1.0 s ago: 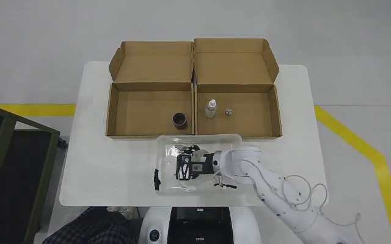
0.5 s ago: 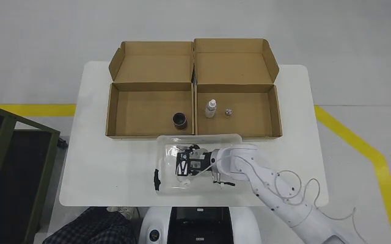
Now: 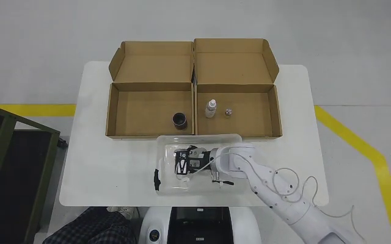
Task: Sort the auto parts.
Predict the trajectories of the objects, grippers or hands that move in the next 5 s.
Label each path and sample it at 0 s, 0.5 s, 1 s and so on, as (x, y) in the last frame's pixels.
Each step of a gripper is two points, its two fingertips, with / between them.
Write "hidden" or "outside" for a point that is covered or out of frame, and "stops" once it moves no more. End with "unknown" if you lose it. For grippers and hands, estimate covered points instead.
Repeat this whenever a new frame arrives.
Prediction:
silver metal cylindrical part: hidden (174, 157) (173, 146) (191, 127) (210, 108) (207, 106) (199, 109) (180, 111) (171, 113) (166, 115) hidden
robot's right gripper: (176, 164)/(176, 155) (170, 164)/(171, 153) (168, 154)/(169, 140) (186, 124)/(190, 108) (205, 114)/(211, 97) (208, 112)/(214, 95) (191, 117)/(196, 102) (173, 118)/(176, 104) (160, 119)/(163, 108) (159, 121)/(161, 111) (156, 120)/(158, 111)

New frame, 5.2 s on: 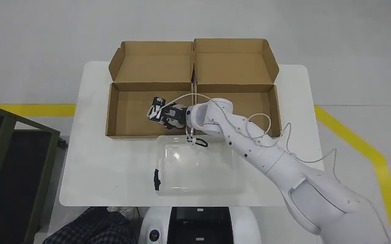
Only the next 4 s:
robot's right gripper: (156, 120)/(158, 112) (155, 120)/(158, 112) (155, 123)/(158, 109) (149, 117)/(154, 100) (155, 122)/(167, 82) (192, 117)/(217, 75) (237, 116)/(272, 85) (277, 124)/(315, 102) (291, 129)/(331, 109)

